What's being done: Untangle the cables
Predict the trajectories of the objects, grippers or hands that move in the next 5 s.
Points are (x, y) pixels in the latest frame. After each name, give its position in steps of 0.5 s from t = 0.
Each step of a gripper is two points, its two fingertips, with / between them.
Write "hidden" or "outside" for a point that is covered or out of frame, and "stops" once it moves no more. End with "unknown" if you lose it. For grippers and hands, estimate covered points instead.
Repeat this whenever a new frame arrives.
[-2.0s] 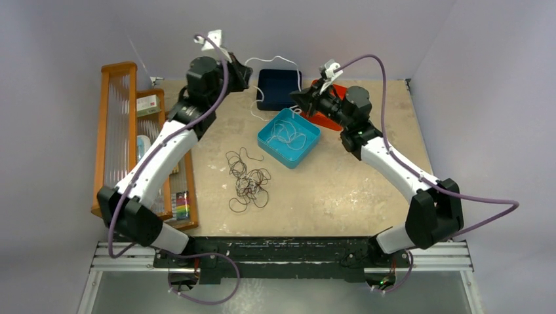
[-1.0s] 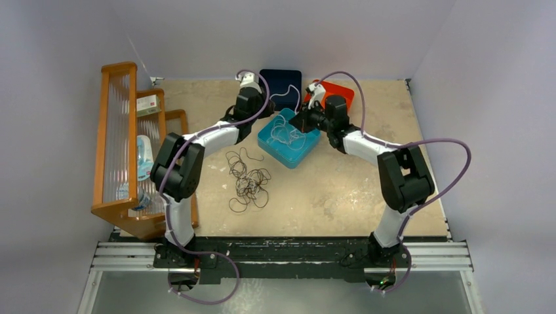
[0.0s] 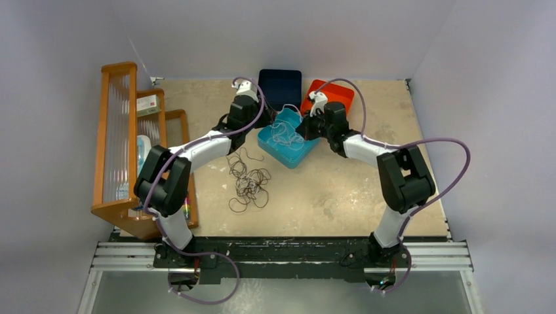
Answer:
robot's left gripper: (268, 115)/(276, 113) (264, 117)/(272, 115) (251, 115)/(260, 113) (243, 120)/(253, 119) (243, 120)/(253, 119) (243, 122)/(253, 120) (236, 142)/(247, 140) (230, 162)/(241, 160) (229, 171)/(239, 168) stops
robot's right gripper: (296, 129)/(296, 129) (301, 130)/(301, 130) (292, 133)/(292, 133) (274, 140)/(276, 139) (280, 130)/(289, 126) (281, 131)/(289, 127) (280, 138)/(288, 133) (273, 150)/(279, 145) (251, 179)/(256, 174) (249, 188)/(255, 183) (251, 183)/(251, 182)

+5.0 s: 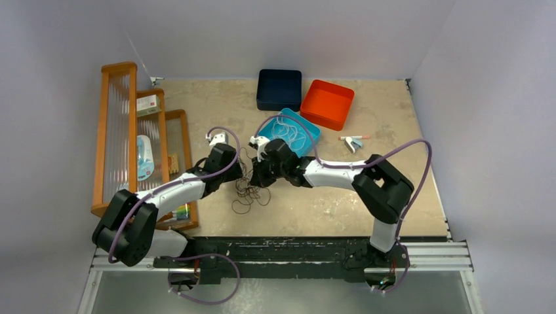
white cable: (248, 185) (251, 177) (252, 167) (255, 160) (255, 160) (256, 158) (259, 149) (267, 136) (278, 123) (294, 105) (310, 93)
thin brown cable: (248, 173) (248, 170) (250, 166) (255, 164) stops
thin black cable: (250, 190) (252, 183) (254, 175) stops
robot's left gripper: (231, 172)/(241, 170) (225, 158)/(236, 154) (223, 150)/(236, 147) (240, 148)/(251, 148) (247, 150)/(258, 151) (252, 156)/(258, 155) (251, 163)/(255, 163) (252, 164)/(255, 163) (251, 164)/(256, 163) (249, 171)/(253, 171) (248, 172)/(249, 172)
robot's right gripper: (251, 182)/(251, 182) (251, 161)/(251, 161) (258, 143)/(258, 143) (253, 144)/(253, 144) (252, 146)/(252, 146) (251, 144)/(251, 144) (259, 123)/(259, 123) (276, 102)/(276, 102) (299, 75)/(299, 75) (313, 50)/(313, 50) (336, 38)/(336, 38)

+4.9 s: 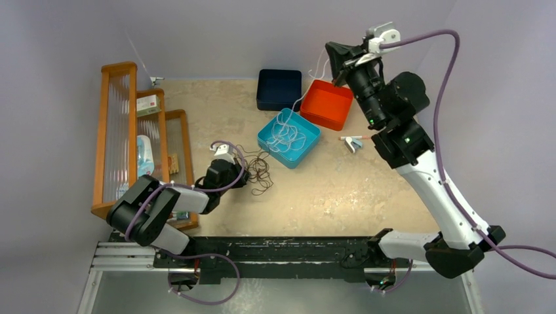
white cable: (305, 95) (340, 86) (324, 106) (319, 102) (303, 113) (291, 123) (286, 130) (285, 135) stops
robot's left gripper: (249, 173)/(249, 173) (247, 169)/(248, 169) (239, 176)/(240, 175) (230, 173)/(235, 172) (220, 164)/(236, 159) (218, 162)/(234, 157) (219, 163)/(235, 158) (220, 163)/(236, 159) (221, 164)/(237, 159) (224, 162)/(240, 158) (234, 159)/(249, 157)
robot's right gripper: (330, 41)/(330, 41) (369, 27)/(369, 27) (335, 46)/(335, 46) (325, 52)/(325, 52) (310, 60)/(310, 60) (295, 73)/(295, 73) (287, 96)/(287, 96) (286, 113)/(286, 113) (283, 115)/(289, 111) (286, 107)/(293, 103) (289, 132)/(296, 129)

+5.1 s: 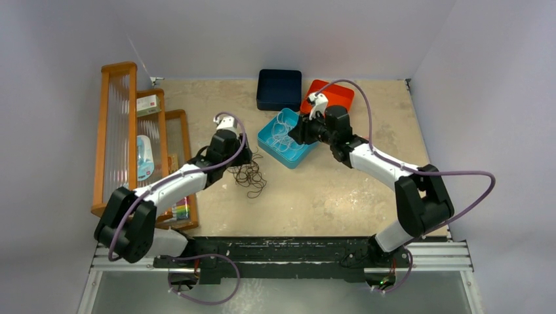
thin brown cable: (247, 163) (247, 163) (247, 163) (247, 163) (247, 163) (247, 163) (247, 164) (248, 165) (248, 165) (247, 160) (245, 151)
thin black cable: (248, 175) (248, 175) (248, 175) (248, 175) (248, 175) (248, 175) (248, 175) (248, 175) (248, 175) (250, 170) (250, 160)
robot's left gripper: (237, 155)/(251, 153) (244, 153)/(256, 155) (248, 157)/(257, 158) (251, 152)/(263, 155) (251, 155)/(253, 155) (249, 150)/(251, 150) (251, 152)/(265, 156) (250, 158)/(259, 161) (253, 156)/(256, 157) (247, 148)/(248, 148) (240, 128)/(242, 128)
robot's right gripper: (289, 133)/(296, 130) (288, 140)/(295, 136) (288, 141)/(295, 137) (289, 142)/(295, 139) (288, 142)/(294, 139) (288, 142)/(294, 139) (287, 141)/(293, 138) (286, 141)/(293, 138) (286, 141)/(293, 138) (286, 140)/(292, 136) (276, 139)/(283, 133)

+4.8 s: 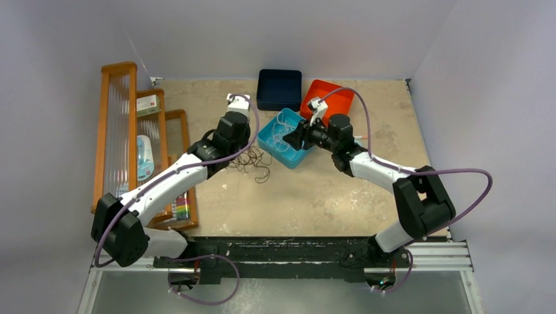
thin brown cable: (247, 154) (243, 147) (243, 148) (243, 141) (239, 126) (235, 112) (233, 90) (217, 53) (228, 49) (227, 59) (225, 70)
thin black cable: (251, 161) (248, 157) (248, 160) (246, 163) (246, 164) (246, 165) (248, 167) (252, 171) stops
robot's left gripper: (242, 131)/(243, 131) (239, 118)/(240, 118) (240, 119)/(241, 120) (237, 105)/(238, 105) (223, 68)/(225, 68) (209, 40)/(210, 40) (205, 19)/(207, 19) outside outside outside (214, 18)/(215, 18)
robot's right gripper: (283, 137)/(290, 133) (252, 149)/(259, 136) (239, 136)/(246, 120) (234, 144)/(238, 135) (239, 161)/(242, 156) (245, 173)/(246, 171) (250, 176)/(251, 173) (261, 189)/(264, 186) (268, 189)/(275, 181) (282, 157)/(299, 144) (279, 132)/(299, 113)

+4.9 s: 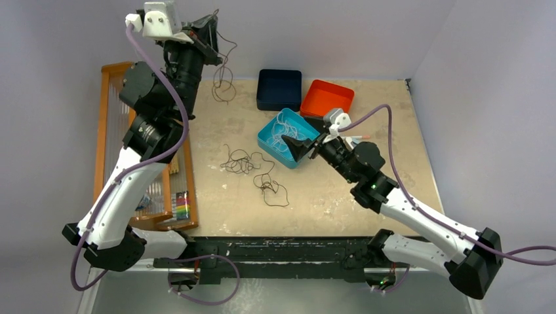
thin brown cable: (223, 68) (236, 88) (235, 90) (244, 89) (243, 90) (245, 113) (281, 87) (302, 72) (315, 66) (323, 86) (327, 99)
robot's left gripper: (212, 14)/(214, 14) (216, 35)/(217, 35) (225, 42)/(226, 42) (230, 42)/(232, 42) (228, 45)/(229, 45) (209, 59)/(222, 58) (214, 98)/(229, 96) (234, 124)/(251, 123) (234, 138)/(250, 136) stops
robot's right gripper: (282, 135)/(302, 117) (254, 113)/(271, 90) (233, 110)/(248, 90) (228, 97)/(237, 86) (235, 98)/(235, 98) (245, 98)/(245, 98) (281, 77)/(281, 77) (301, 60)/(301, 60) (317, 56)/(317, 56) (322, 82)/(322, 82) (329, 101)/(329, 101)

